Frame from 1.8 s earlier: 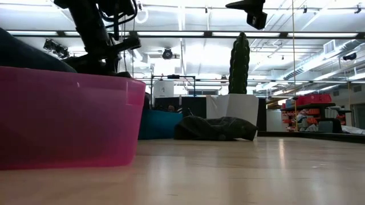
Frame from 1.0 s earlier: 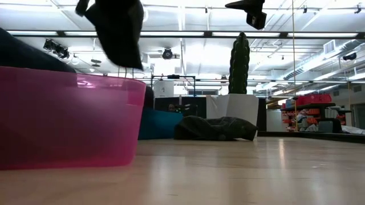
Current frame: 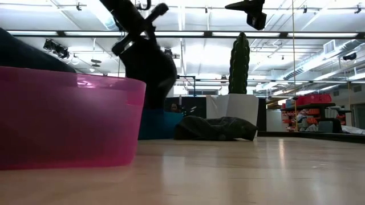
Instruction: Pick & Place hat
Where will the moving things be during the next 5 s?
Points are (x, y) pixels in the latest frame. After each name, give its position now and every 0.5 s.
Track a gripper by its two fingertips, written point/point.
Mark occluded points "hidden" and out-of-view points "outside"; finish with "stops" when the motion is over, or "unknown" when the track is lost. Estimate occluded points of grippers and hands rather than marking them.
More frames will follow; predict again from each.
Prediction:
dark gray cap: (149, 75) (146, 84) (147, 87) (137, 90) (122, 76) (132, 79) (120, 86) (113, 90) (108, 93) hidden hidden
robot's left gripper: (160, 53)/(160, 53) (142, 68)/(142, 68) (150, 71)/(150, 71) (136, 75)/(136, 75) (126, 57)/(126, 57) (140, 58)/(141, 58) (122, 82)/(122, 82) (104, 75)/(104, 75) (98, 85)/(98, 85) (90, 93)/(92, 93) (81, 88)/(100, 88)

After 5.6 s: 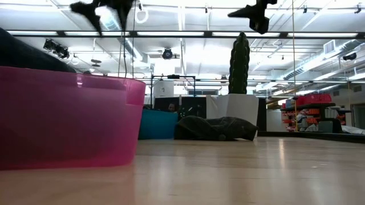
black cap: (216, 129) (216, 129) (216, 129) (216, 129) (217, 127) (221, 117) (226, 106) (212, 55) (199, 26) (197, 23) (197, 23)
robot's left gripper: (103, 40)/(124, 35) outside outside outside outside outside outside (134, 2)/outside outside outside outside/(196, 2)
robot's right gripper: outside/(228, 15) (226, 40)/(231, 53) (218, 78)/(228, 85) (213, 106)/(231, 110) (219, 132)/(233, 131) (227, 133)/(227, 133) (228, 88)/(228, 88) (218, 34)/(218, 34) (208, 10)/(208, 10) (206, 6)/(206, 6) (206, 5)/(206, 5)

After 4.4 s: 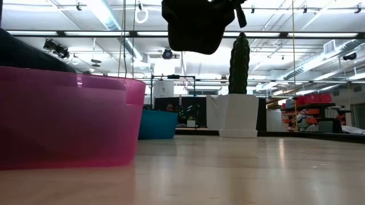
black cap: (197, 23) (197, 23) (197, 24) (186, 27) (172, 32) (145, 44) (139, 44) (136, 53) (127, 72) (131, 81) (134, 88)
robot's left gripper: outside outside/(196, 1) outside/(193, 3) (190, 1)/(190, 1) outside (152, 17)/(152, 17) (147, 16)/(147, 16) (144, 24)/(144, 24) (140, 44)/(140, 44) (145, 55)/(145, 55) (146, 64)/(146, 64)
robot's right gripper: (207, 6)/(207, 6) (206, 5)/(206, 5) (206, 5)/(206, 5) (205, 2)/(205, 2) outside outside outside/(208, 1) outside/(208, 4) outside/(209, 8) outside/(210, 11) outside/(211, 12)

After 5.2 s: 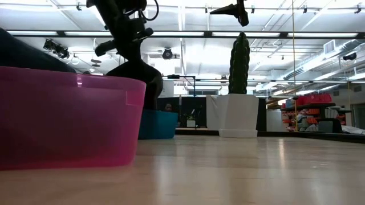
black cap: (135, 90) (129, 96) (124, 102) (117, 105) (115, 105) (122, 97) (119, 104) stops
robot's left gripper: (142, 67)/(142, 67) (135, 71)/(135, 71) (122, 92)/(121, 92) (108, 85)/(108, 85) (100, 97)/(99, 97) (116, 82)/(111, 84) (110, 81)/(93, 85) (123, 50)/(111, 56) (157, 27)/(159, 24) (169, 24)/(169, 24) (138, 8)/(138, 8)
robot's right gripper: outside/(211, 12) outside/(211, 13) outside/(211, 13) outside/(211, 13) outside/(211, 13) outside/(213, 18) (208, 2)/(214, 20) (213, 12)/(219, 28) (234, 24)/(237, 32) (243, 29)/(243, 29) (243, 30)/(243, 30)

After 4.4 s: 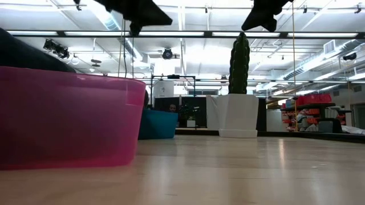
robot's left gripper: (171, 21)/(171, 21) (144, 9)/(144, 9) (117, 12)/(117, 12) (102, 17)/(102, 17) (97, 21)/(97, 21) (97, 23)/(97, 23) (98, 28)/(98, 28) (96, 51)/(96, 51) stops
robot's right gripper: (243, 28)/(243, 29) (243, 30)/(243, 30) (242, 30)/(243, 30) (240, 28)/(240, 28) (239, 27)/(239, 27) (238, 26)/(238, 26) (238, 26)/(238, 26) (238, 26)/(238, 26) (248, 32)/(248, 32) (250, 22)/(250, 23) (277, 2)/(277, 2)

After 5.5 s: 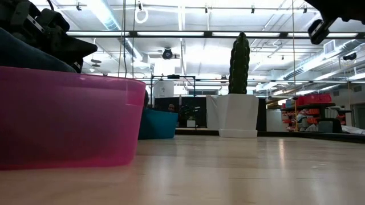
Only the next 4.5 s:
robot's right gripper: outside outside outside (295, 48)/(295, 48) stops

